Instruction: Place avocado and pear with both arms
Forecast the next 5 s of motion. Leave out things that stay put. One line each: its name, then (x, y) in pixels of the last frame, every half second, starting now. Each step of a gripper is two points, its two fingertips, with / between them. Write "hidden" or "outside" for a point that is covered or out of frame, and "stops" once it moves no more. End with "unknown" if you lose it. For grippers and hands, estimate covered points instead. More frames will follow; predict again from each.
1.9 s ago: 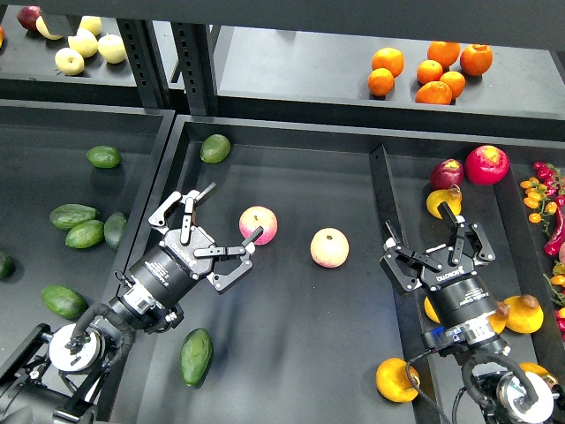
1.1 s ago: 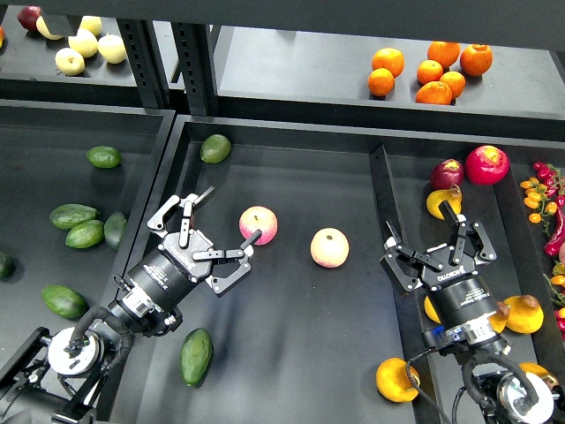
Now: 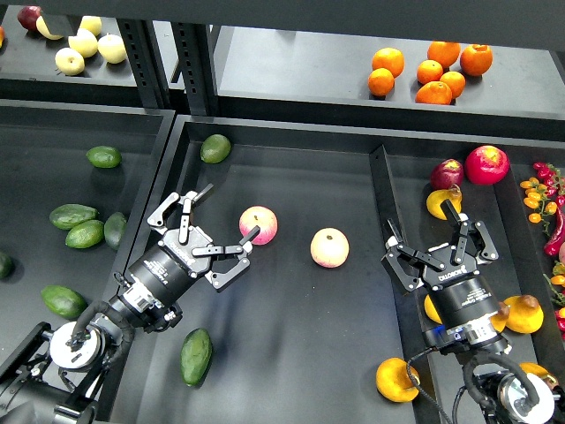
robot's left gripper: (238, 193)/(272, 239) (253, 202)/(261, 258) (269, 217)/(241, 262) (231, 235)/(186, 252) (213, 272)/(166, 274) (216, 301)/(170, 296) (215, 318)/(169, 314) (208, 331)/(163, 326) (209, 336)/(163, 331) (211, 345)/(171, 340) (196, 346)/(188, 346)
robot's right gripper: (444, 210)/(393, 224) (465, 203)/(413, 215) (483, 205)/(432, 213) (478, 182)/(427, 191) (477, 167)/(425, 176) stops

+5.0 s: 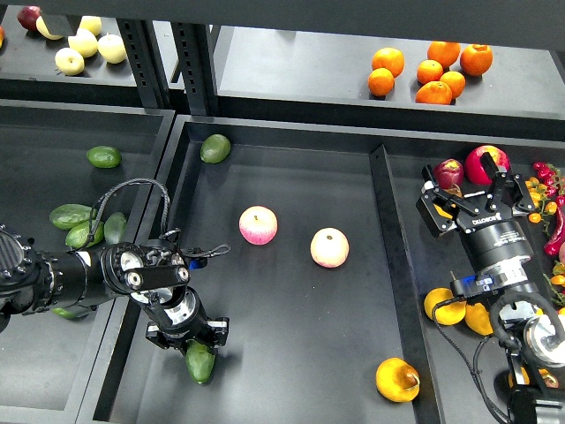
long green avocado: (200, 358) (225, 320) (165, 287) (106, 254) (73, 263) (66, 289) (65, 303) (66, 310) (71, 321) (79, 318) (87, 312)
robot's left gripper: (196, 346)/(188, 346) (216, 312)/(209, 313) (191, 269)/(183, 271) (119, 231)/(111, 235) (59, 244)/(50, 249) (56, 283)/(46, 290) (58, 296)/(41, 310) (66, 297)/(38, 319) (68, 296)/(36, 321) (91, 238)/(61, 276) (112, 170)/(105, 217)
robot's right gripper: (481, 166)/(429, 174) (482, 166)/(430, 175) (481, 168)/(429, 176) (482, 170)/(430, 178) (480, 171)/(428, 180) (475, 172)/(423, 181) (473, 170)/(421, 180) (469, 169)/(418, 179) (469, 168)/(417, 179) (468, 168)/(417, 179) (470, 162)/(417, 175)

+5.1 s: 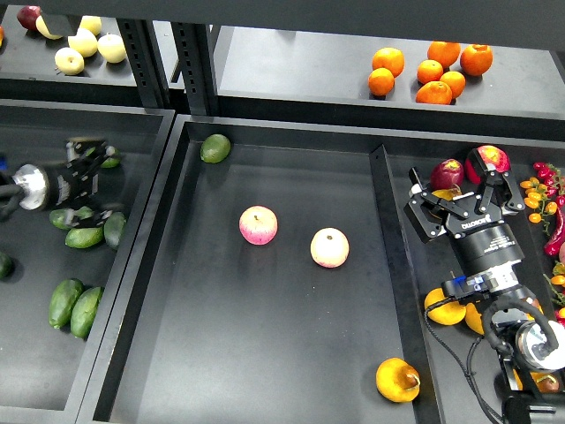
robot's left gripper: (138, 154)/(138, 202) (198, 141)/(219, 186) (209, 160)/(240, 198) (193, 178)/(228, 212) (186, 183)/(222, 216) (185, 184)/(221, 217) (185, 188)/(221, 221) stops
robot's right gripper: (466, 162)/(414, 176) (485, 175)/(437, 206) (457, 199)/(439, 253) (433, 230)/(445, 282) (422, 263)/(450, 304) (408, 256)/(444, 289) (404, 284)/(446, 310) (390, 332)/(435, 352) (396, 357)/(440, 373) (387, 356)/(427, 372) (383, 349)/(411, 361)

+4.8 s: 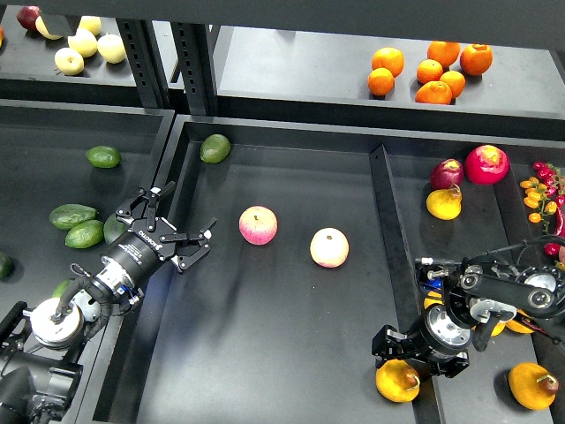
yellow pear: (397, 380) (384, 365) (370, 349) (393, 320) (459, 360) (476, 389) (471, 385) (473, 381) (476, 381) stops
robot's right gripper: (382, 347)/(419, 362) (390, 362)/(400, 367) (369, 337)/(375, 341) (423, 295)/(429, 301) (478, 338)/(485, 345) (495, 372)/(503, 380) (476, 363)/(485, 372) (476, 350)/(498, 373) (498, 334)/(536, 374) (529, 237)/(544, 287) (506, 184)/(492, 236)

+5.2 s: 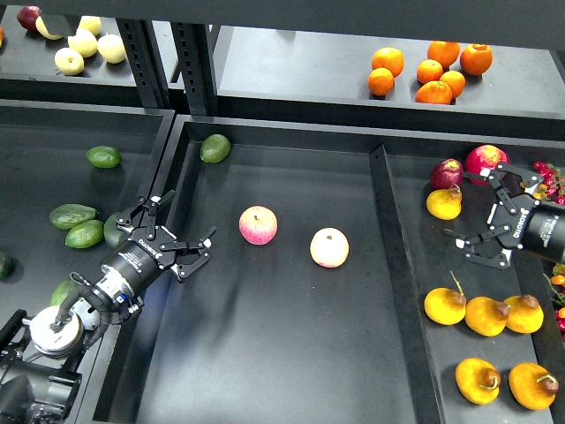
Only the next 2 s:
robot's left gripper: (183, 201)/(220, 234) (183, 196)/(220, 229) (175, 203)/(214, 234) (168, 252)/(207, 277) (183, 199)/(224, 226)
robot's right gripper: (476, 174)/(454, 224) (429, 143)/(386, 181) (409, 183)/(362, 209) (406, 244)/(362, 267) (398, 210)/(354, 235)

